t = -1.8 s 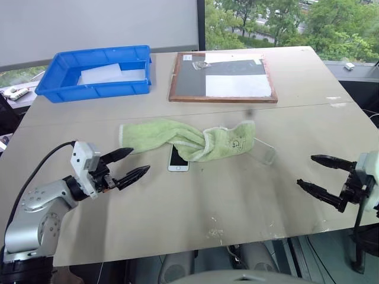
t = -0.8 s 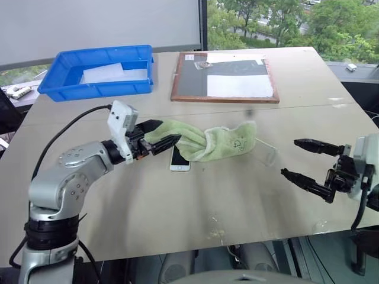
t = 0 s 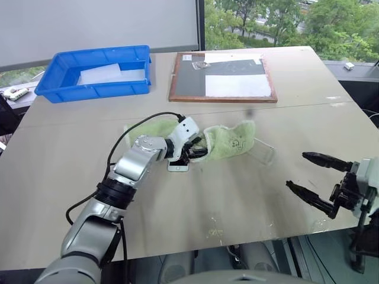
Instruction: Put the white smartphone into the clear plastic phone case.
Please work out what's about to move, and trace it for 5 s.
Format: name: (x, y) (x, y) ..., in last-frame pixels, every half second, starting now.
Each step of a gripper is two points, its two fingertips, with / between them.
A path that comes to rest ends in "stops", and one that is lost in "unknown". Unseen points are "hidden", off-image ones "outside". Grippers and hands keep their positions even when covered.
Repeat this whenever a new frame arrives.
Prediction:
green towel: (190, 139) (158, 118) (127, 120) (116, 128) stops
clear plastic phone case: (255, 148) (255, 148) (255, 148) (255, 148) (255, 148) (255, 148) (255, 148) (255, 148) (241, 139) (205, 138) (162, 167)
left gripper: (201, 138)/(208, 151) (153, 103)/(157, 109) (108, 107)/(111, 112) (81, 114)/(100, 119) (108, 115)/(130, 124) (163, 122)/(176, 140) (221, 131)/(229, 154) (250, 144)/(253, 158) (239, 144)/(240, 149) (203, 147)/(204, 150) (161, 177)/(162, 180)
right gripper: (302, 154)/(286, 183) (293, 148)/(278, 177) (284, 142)/(270, 172) (279, 142)/(266, 171) (279, 144)/(265, 173) (279, 146)/(264, 175) (285, 156)/(269, 182) (300, 170)/(282, 194) (300, 170)/(282, 194) (290, 163)/(273, 187) (282, 165)/(268, 193)

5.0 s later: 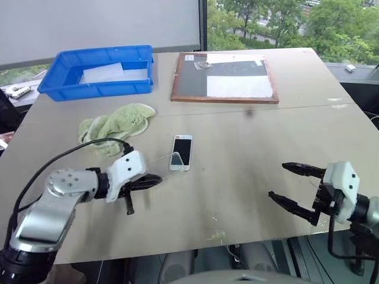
green towel: (115, 128) (115, 128) (115, 128) (115, 128) (115, 128) (115, 128) (117, 129) (124, 127) (129, 125) (123, 126) (116, 128)
white smartphone: (180, 153) (180, 153) (180, 153) (180, 153) (180, 153) (180, 153) (180, 154) (192, 153) (211, 154) (220, 157) (217, 159)
clear plastic phone case: (162, 167) (157, 176) (157, 185) (156, 189) (156, 189) (156, 189) (157, 190) (162, 188) (164, 186) (160, 188) (157, 190)
left gripper: (161, 177)/(162, 180) (156, 186)/(158, 189) (158, 180)/(160, 198) (164, 148)/(176, 165) (182, 136)/(191, 144) (192, 141)/(193, 145) (191, 144)/(193, 148) (200, 141)/(203, 147) (218, 140)/(222, 146) (207, 133)/(215, 144) (170, 133)/(177, 156)
right gripper: (282, 165)/(268, 193) (278, 162)/(266, 195) (274, 160)/(263, 193) (270, 156)/(259, 188) (269, 155)/(258, 187) (272, 158)/(260, 189) (273, 159)/(261, 190) (273, 160)/(261, 191) (273, 161)/(259, 189) (259, 154)/(243, 176) (230, 144)/(213, 156)

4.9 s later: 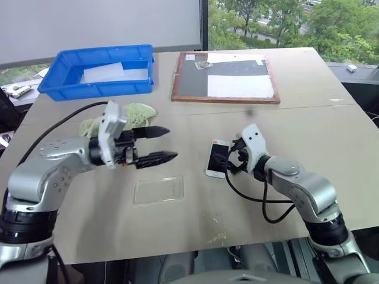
green towel: (117, 128) (111, 130) (104, 133) (98, 138) (95, 139) (91, 138) (95, 136) (106, 133) (107, 134) (103, 135) (107, 133)
white smartphone: (218, 159) (214, 159) (209, 159) (204, 159) (202, 160) (202, 162) (203, 161) (211, 161) (231, 163) (249, 165) (251, 164)
clear plastic phone case: (158, 190) (155, 191) (149, 193) (145, 195) (145, 198) (143, 202) (144, 199) (152, 195) (152, 195) (155, 193) (170, 183)
left gripper: (170, 131)/(178, 154) (170, 141)/(176, 166) (169, 145)/(175, 169) (165, 142)/(170, 165) (159, 142)/(167, 164) (159, 139)/(170, 159) (162, 142)/(172, 163) (161, 146)/(171, 168) (163, 156)/(173, 179) (171, 167)/(179, 189) (181, 175)/(186, 188)
right gripper: (231, 144)/(214, 156) (227, 145)/(210, 158) (219, 146)/(204, 160) (208, 148)/(197, 156) (206, 146)/(197, 150) (209, 145)/(198, 158) (206, 149)/(194, 166) (214, 153)/(205, 169) (233, 155)/(229, 174) (249, 157)/(248, 176) (254, 161)/(251, 172)

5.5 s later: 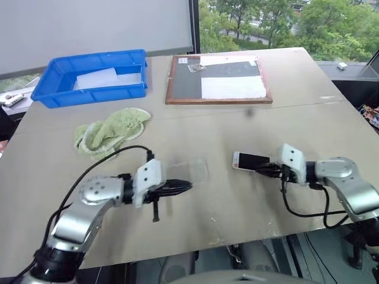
green towel: (111, 132) (109, 133) (106, 134) stops
white smartphone: (254, 163) (253, 162) (252, 161) (249, 157) (246, 155) (248, 156) (248, 156) (242, 157) (219, 164) (214, 174) (211, 178)
clear plastic phone case: (185, 174) (204, 177) (202, 179) (201, 179) (201, 179) (203, 179) (203, 179) (203, 180) (203, 180) stops
left gripper: (191, 183)/(192, 186) (215, 184)/(216, 189) (203, 182)/(205, 197) (173, 180)/(178, 203) (160, 177)/(168, 198) (162, 173)/(170, 194) (163, 158)/(172, 180) (163, 157)/(173, 181) (160, 164)/(170, 189) (159, 167)/(169, 191) (158, 169)/(167, 193)
right gripper: (258, 166)/(255, 169) (263, 149)/(256, 173) (260, 150)/(255, 173) (251, 150)/(247, 167) (231, 152)/(228, 161) (246, 141)/(238, 163) (249, 145)/(242, 165) (242, 147)/(237, 166) (218, 152)/(216, 175) (212, 162)/(213, 186) (209, 166)/(212, 190)

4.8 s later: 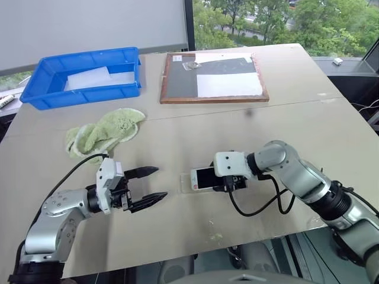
clear plastic phone case: (203, 182) (202, 184) (202, 186) (203, 190) (203, 190) (203, 189) (203, 188) (203, 189) (203, 189) (203, 189) (201, 186)
left gripper: (159, 169)/(168, 193) (158, 169)/(166, 193) (158, 167)/(167, 192) (160, 169)/(169, 194) (164, 172)/(174, 197) (169, 175)/(179, 201) (169, 176)/(179, 202) (176, 180)/(183, 199) (182, 182)/(187, 204) (179, 181)/(185, 201) (179, 169)/(186, 187)
right gripper: (211, 164)/(213, 189) (207, 168)/(211, 192) (208, 166)/(210, 187) (207, 166)/(208, 180) (206, 174)/(207, 183) (205, 181)/(205, 186) (203, 181)/(203, 185) (210, 176)/(210, 179) (232, 182)/(231, 194) (221, 198)/(221, 201) (215, 192)/(215, 195)

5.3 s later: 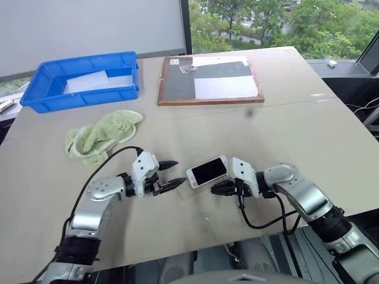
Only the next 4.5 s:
green towel: (103, 136) (108, 134) (110, 133) (105, 135) (104, 135) (104, 135) (102, 136) stops
white smartphone: (208, 172) (213, 165) (215, 157) (214, 153) (214, 153) (214, 153) (213, 153) stops
clear plastic phone case: (199, 184) (202, 175) (203, 165) (202, 161) stops
left gripper: (179, 162)/(187, 178) (175, 164)/(182, 180) (171, 158)/(180, 172) (165, 159)/(175, 172) (164, 164)/(174, 179) (163, 169)/(173, 186) (158, 168)/(168, 184) (152, 167)/(163, 183) (151, 170)/(162, 186) (147, 162)/(160, 184)
right gripper: (211, 188)/(211, 192) (211, 182)/(210, 185) (213, 174)/(213, 177) (220, 160)/(217, 171) (222, 144)/(218, 166) (218, 139)/(216, 163) (215, 141)/(214, 163) (212, 143)/(213, 162) (210, 139)/(208, 162) (212, 140)/(210, 161)

